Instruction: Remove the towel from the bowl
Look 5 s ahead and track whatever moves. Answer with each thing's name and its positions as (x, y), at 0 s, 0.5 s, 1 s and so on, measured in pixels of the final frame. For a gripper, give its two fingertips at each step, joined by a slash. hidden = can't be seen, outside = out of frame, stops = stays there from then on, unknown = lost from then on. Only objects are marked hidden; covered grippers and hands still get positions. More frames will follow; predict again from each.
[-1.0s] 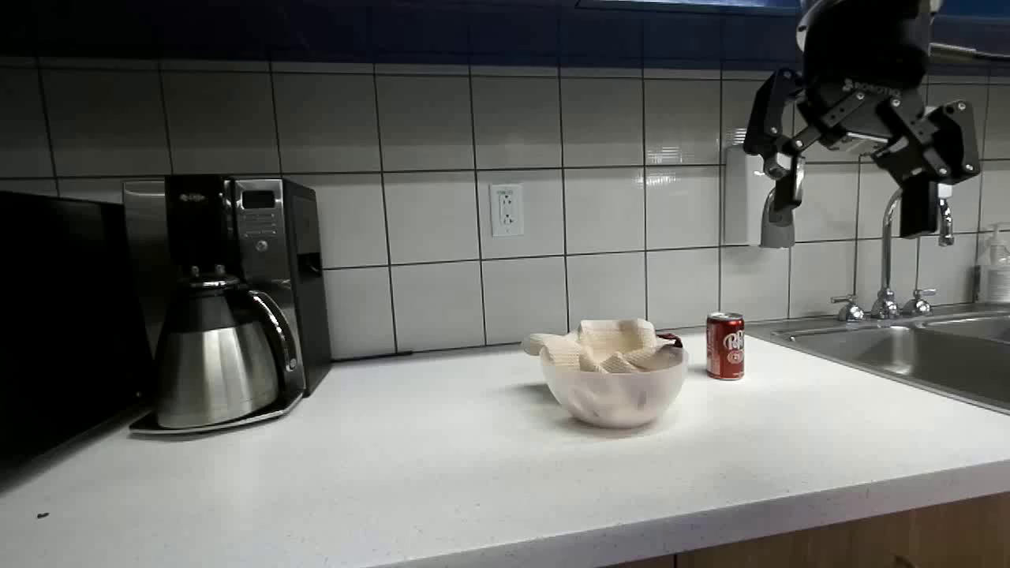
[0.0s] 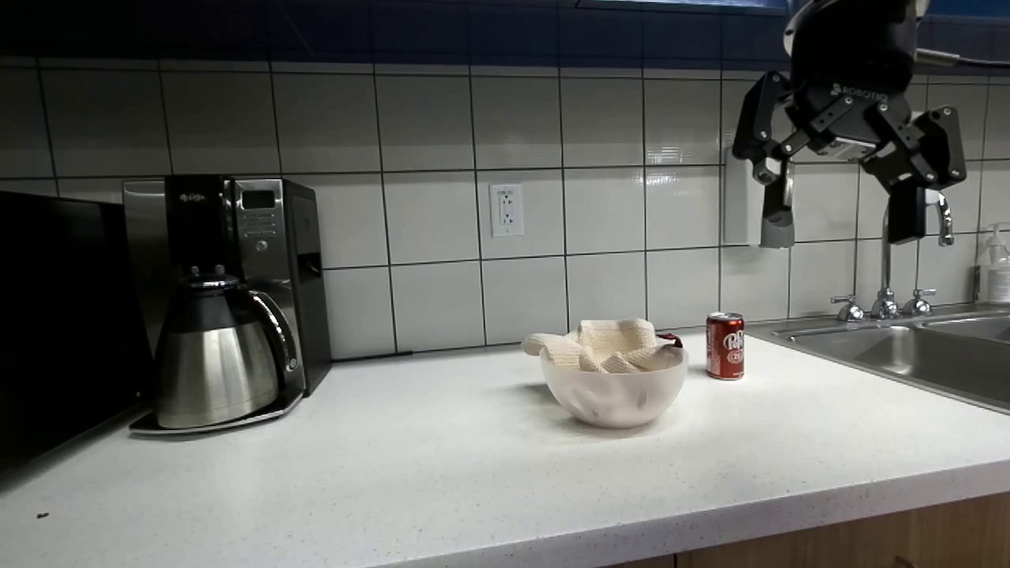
gripper: (899, 240)/(785, 215) (835, 263)/(735, 246) (780, 297)/(692, 286) (749, 330)/(670, 323) (710, 330)/(640, 324) (681, 336)/(617, 331) (661, 354)/(600, 351) (651, 373)/(591, 371) (643, 386)/(584, 384) (621, 392)/(595, 391) (613, 382)/(608, 381)

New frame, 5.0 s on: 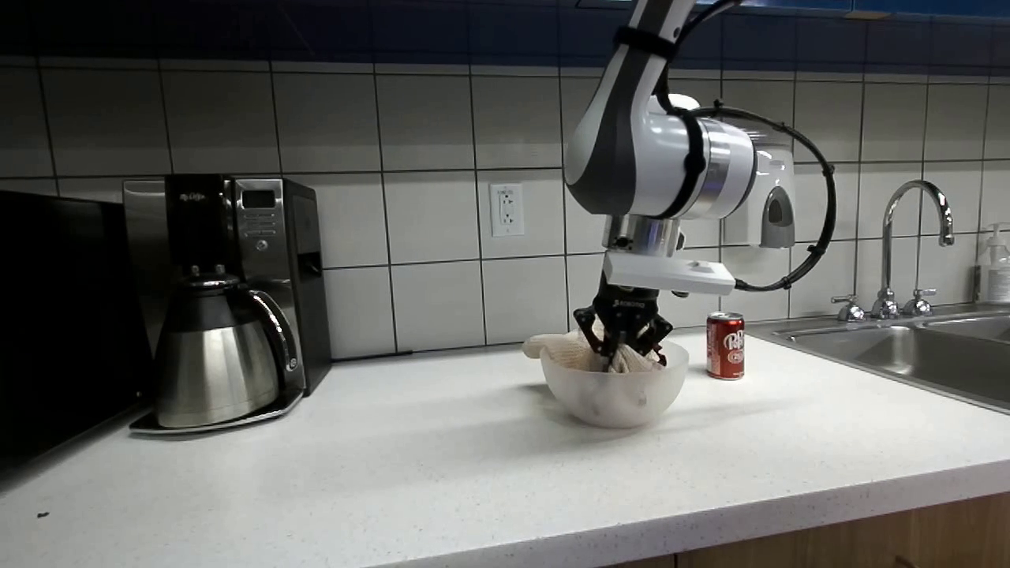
beige towel: (612, 369) (612, 350) (617, 315) (639, 280) (671, 248) (734, 244) (833, 283) (854, 323) (868, 372) (884, 424) (887, 437)
gripper: (613, 382)/(608, 381) (623, 340)/(618, 339) (630, 299)/(624, 298) (639, 243)/(633, 242) (668, 205)/(662, 204) (754, 208)/(747, 207) (858, 248)/(849, 247) (871, 292)/(863, 291) (880, 345)/(869, 344) (902, 352)/(840, 350) (893, 312)/(803, 312)

